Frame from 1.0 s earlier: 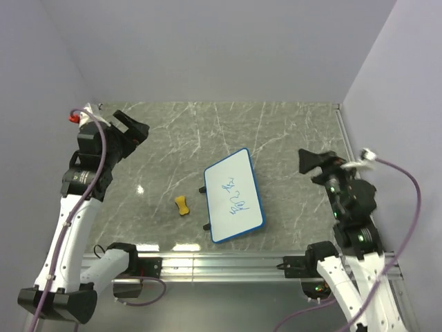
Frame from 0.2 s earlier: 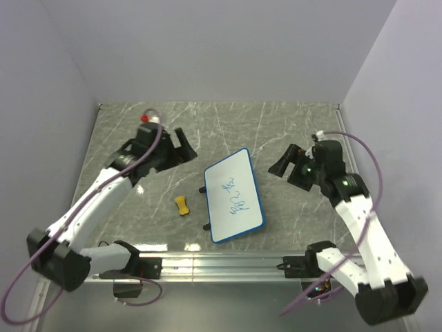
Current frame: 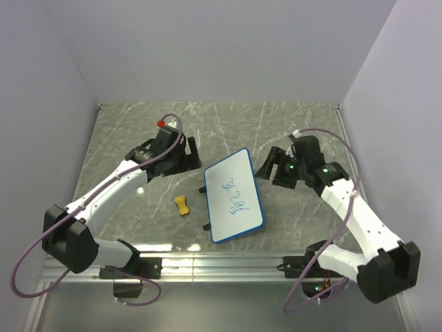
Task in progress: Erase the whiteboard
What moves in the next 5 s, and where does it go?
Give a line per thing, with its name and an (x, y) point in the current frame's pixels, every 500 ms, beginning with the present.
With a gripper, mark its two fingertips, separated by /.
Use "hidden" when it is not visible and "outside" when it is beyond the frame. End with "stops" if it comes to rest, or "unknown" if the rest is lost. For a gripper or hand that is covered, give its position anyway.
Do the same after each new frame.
yellow bone-shaped eraser: (182, 205) (182, 205) (182, 205) (182, 205) (182, 204) (180, 204) (188, 197) (222, 178) (231, 177) (225, 170) (222, 171)
robot's left gripper: (178, 170)/(200, 164) (165, 195)/(186, 191) (167, 198)/(186, 194) (176, 206)/(186, 204) (176, 204)/(187, 202) (175, 204)/(183, 203) (186, 197)/(186, 197) (227, 180)/(228, 180) (232, 176)/(233, 176) (226, 172)/(226, 172) (222, 173)/(222, 173)
robot's right gripper: (256, 175)/(272, 181) (240, 185)/(252, 188) (242, 179)/(242, 179) (242, 179)/(242, 179) (242, 179)/(242, 179) (242, 180)/(242, 180) (242, 180)/(242, 180) (240, 175)/(240, 175) (244, 176)/(244, 176) stops

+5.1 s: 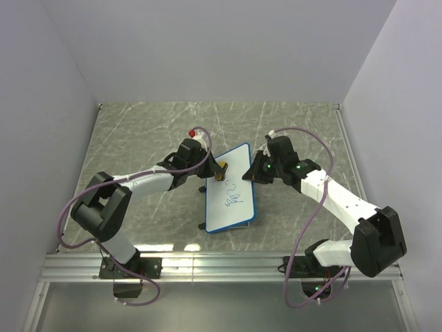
yellow bone-shaped eraser: (221, 171) (229, 185) (227, 189) (221, 189) (221, 192) (238, 207) (232, 204) (221, 201) (201, 193) (184, 182) (178, 187)
robot's left gripper: (222, 172)/(222, 172) (231, 186)/(231, 186) (236, 200)/(237, 200) (222, 192)/(222, 192) (222, 193)/(222, 193) (240, 207)/(241, 207) (229, 205)/(229, 205) (220, 198)/(220, 198) (200, 191)/(200, 191) (171, 189)/(171, 188) (157, 190)/(175, 184)
robot's right gripper: (245, 178)/(246, 178) (244, 179)/(245, 179) (243, 178)/(244, 178) (243, 177)/(245, 178) (243, 175)/(244, 175) (239, 172)/(240, 173) (240, 173)/(241, 173) (241, 173)/(242, 173) (239, 175)/(240, 175) (239, 176)/(240, 176) (240, 182)/(257, 186)

